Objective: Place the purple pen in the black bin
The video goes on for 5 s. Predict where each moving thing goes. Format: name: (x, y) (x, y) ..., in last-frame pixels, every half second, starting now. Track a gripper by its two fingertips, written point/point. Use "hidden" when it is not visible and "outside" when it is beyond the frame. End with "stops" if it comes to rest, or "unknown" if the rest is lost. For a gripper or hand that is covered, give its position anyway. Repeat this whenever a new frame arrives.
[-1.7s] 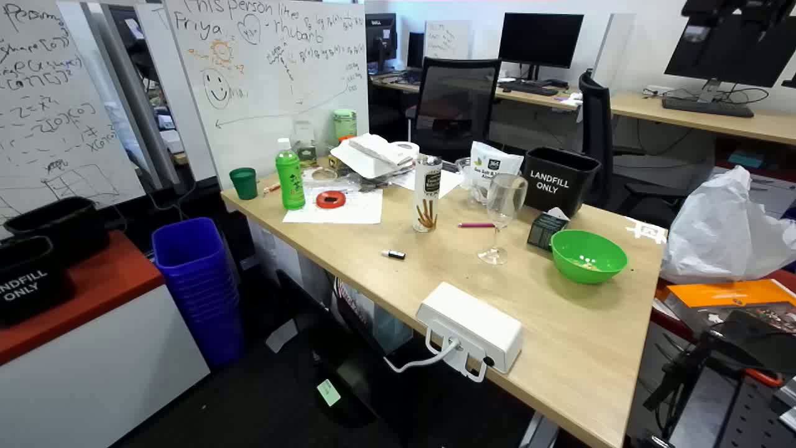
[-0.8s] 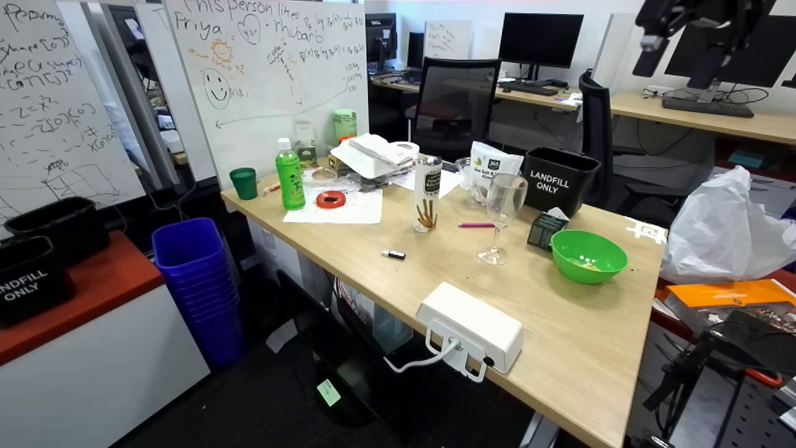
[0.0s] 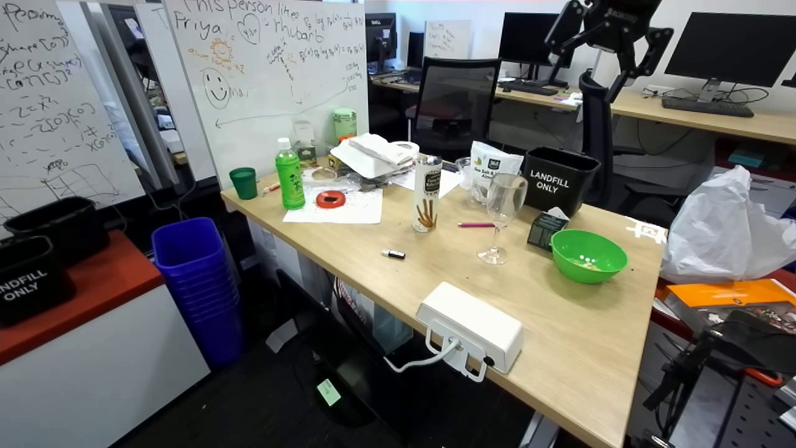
gripper: (605, 100)/(552, 83) (606, 99)/(552, 82) (585, 110)/(535, 92) (560, 121)/(527, 101) (535, 143)/(519, 121) (528, 158)/(517, 134) (527, 160)/(518, 136) (527, 187)/(516, 166) (524, 204)/(511, 186) stops

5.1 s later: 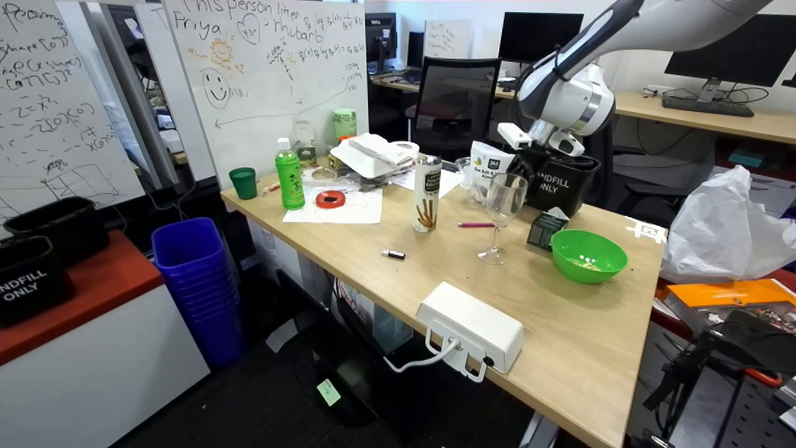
purple pen: (480, 225) (480, 225) (480, 225) (480, 225) (480, 225) (480, 221) (479, 219) (477, 193) (479, 163) (507, 123) (541, 132)
gripper: (516, 208)/(506, 192) (506, 219)/(499, 204) (507, 225)/(501, 211) (502, 229)/(496, 214) (499, 226)/(493, 215) (495, 221)/(494, 218) (496, 220)/(495, 218) (499, 199)/(498, 197) (498, 172)/(498, 171) (521, 132)/(522, 130) (555, 140)/(557, 138)

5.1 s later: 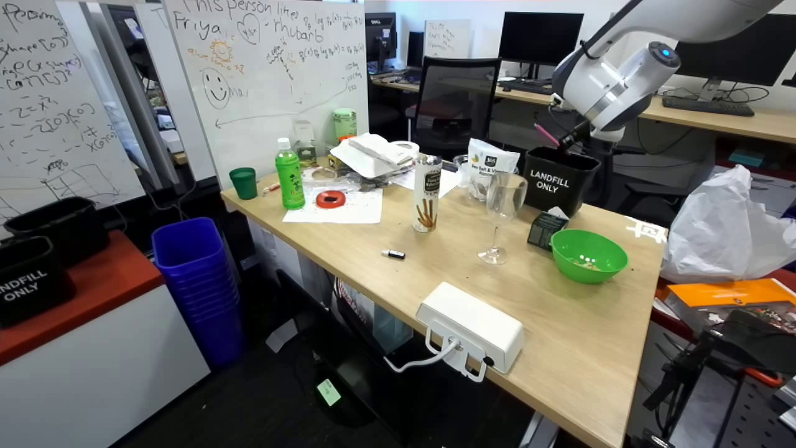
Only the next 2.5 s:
gripper: (562, 150)/(565, 148) (577, 168)/(584, 165) (563, 162)/(581, 153) (547, 151)/(571, 136) (537, 135)/(557, 119) (548, 174)/(557, 154)

